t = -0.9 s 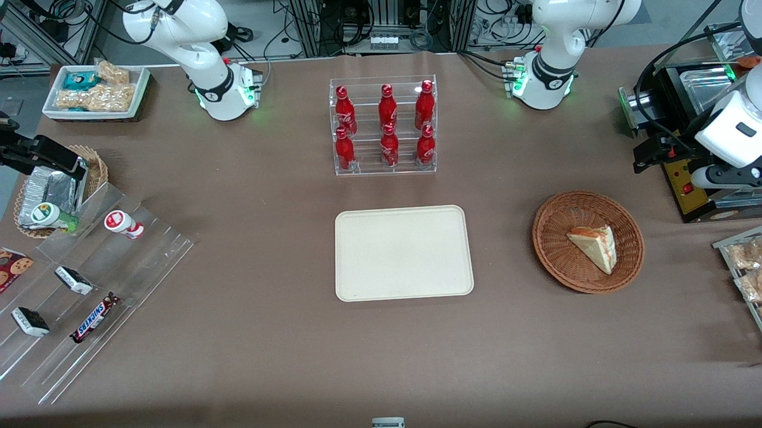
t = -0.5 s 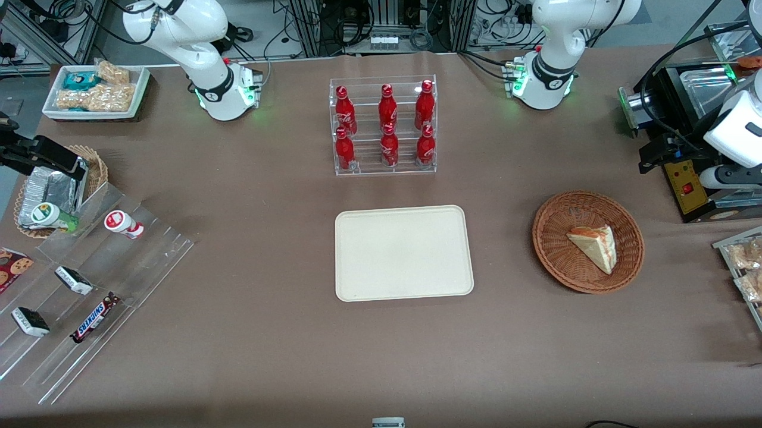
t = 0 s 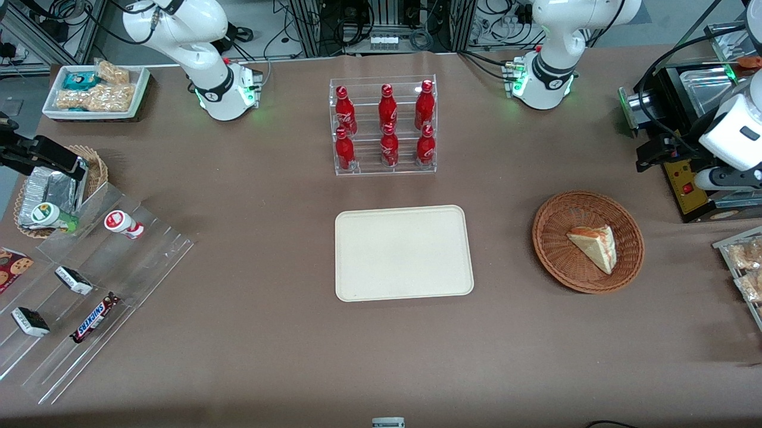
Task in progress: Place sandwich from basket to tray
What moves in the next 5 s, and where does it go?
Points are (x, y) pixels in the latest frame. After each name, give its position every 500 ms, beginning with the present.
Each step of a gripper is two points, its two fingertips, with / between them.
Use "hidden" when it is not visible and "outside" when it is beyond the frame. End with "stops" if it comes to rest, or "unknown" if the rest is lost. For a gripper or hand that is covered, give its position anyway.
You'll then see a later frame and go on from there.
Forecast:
triangular sandwich: (596, 246) (596, 246) (596, 246) (596, 246) (596, 246) (596, 246) (570, 252) (505, 262) (434, 267) (410, 265) (406, 263)
gripper: (640, 167)/(690, 166) (625, 181)/(669, 179) (622, 210)/(658, 201) (607, 239)/(628, 215) (596, 249)/(610, 223) (592, 242)/(600, 228) (585, 245)/(589, 241) (506, 246)/(510, 244) (431, 250)/(436, 249) (411, 249)/(416, 248) (407, 247)/(413, 245)

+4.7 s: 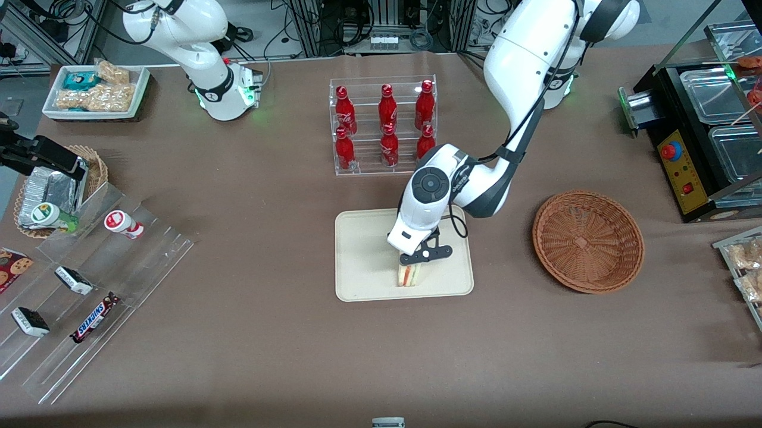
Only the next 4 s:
gripper: (409, 247)/(413, 246) (400, 251)/(416, 246) (401, 242)/(435, 232) (483, 244)/(518, 231) (554, 223)/(592, 214) (622, 205)/(665, 201) (663, 197)/(711, 195) (655, 182)/(705, 181) (641, 174)/(690, 174)

